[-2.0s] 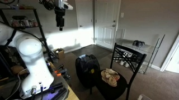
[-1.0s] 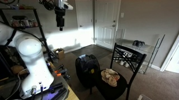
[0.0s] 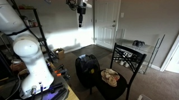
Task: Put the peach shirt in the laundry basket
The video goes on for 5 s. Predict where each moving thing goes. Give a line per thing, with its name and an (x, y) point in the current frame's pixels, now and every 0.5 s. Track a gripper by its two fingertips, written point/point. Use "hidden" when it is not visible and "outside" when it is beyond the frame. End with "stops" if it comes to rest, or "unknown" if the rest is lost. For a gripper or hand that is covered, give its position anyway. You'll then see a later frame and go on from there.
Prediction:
gripper: (80, 27)/(80, 26) (91, 31)/(91, 29) (96, 39)/(97, 36) (96, 41)/(98, 38) (97, 42)/(99, 39) (100, 50)/(102, 47) (102, 54)/(105, 51) (106, 58)/(110, 55) (107, 63)/(111, 60) stops

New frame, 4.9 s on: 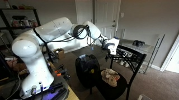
gripper: (107, 61)/(111, 59) (106, 66)/(110, 64) (105, 71)/(109, 69) (104, 73)/(109, 72) (103, 76)/(108, 75) (103, 77)/(108, 76) (104, 77)/(106, 77) (105, 77)/(105, 77) (107, 75)/(107, 75) (111, 69)/(111, 69) (112, 65)/(112, 65)

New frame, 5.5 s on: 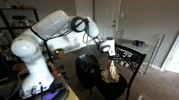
peach shirt: (110, 74) (110, 73) (110, 72) (110, 70) (108, 66) (103, 58) (97, 54) (90, 51) (85, 49) stops
gripper: (112, 61)/(112, 61) (111, 58)/(111, 58) (111, 56)/(111, 56) (111, 56)/(111, 56) (110, 50)/(110, 50) (101, 40)/(101, 40) (94, 35)/(94, 35) (88, 32)/(88, 32) (82, 30)/(82, 30) (81, 29)/(81, 29) (82, 27)/(82, 27)

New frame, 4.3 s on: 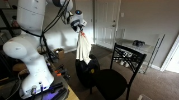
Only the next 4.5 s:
peach shirt: (83, 49) (84, 49) (84, 48) (85, 49) (86, 49) (87, 57) (88, 68) stops
gripper: (81, 30)/(81, 30) (82, 27)/(82, 27) (83, 29)/(82, 29) (84, 32)/(84, 32) (84, 32)/(84, 32) (85, 32)/(85, 31) (86, 33)/(85, 30) (88, 34)/(87, 29) stops

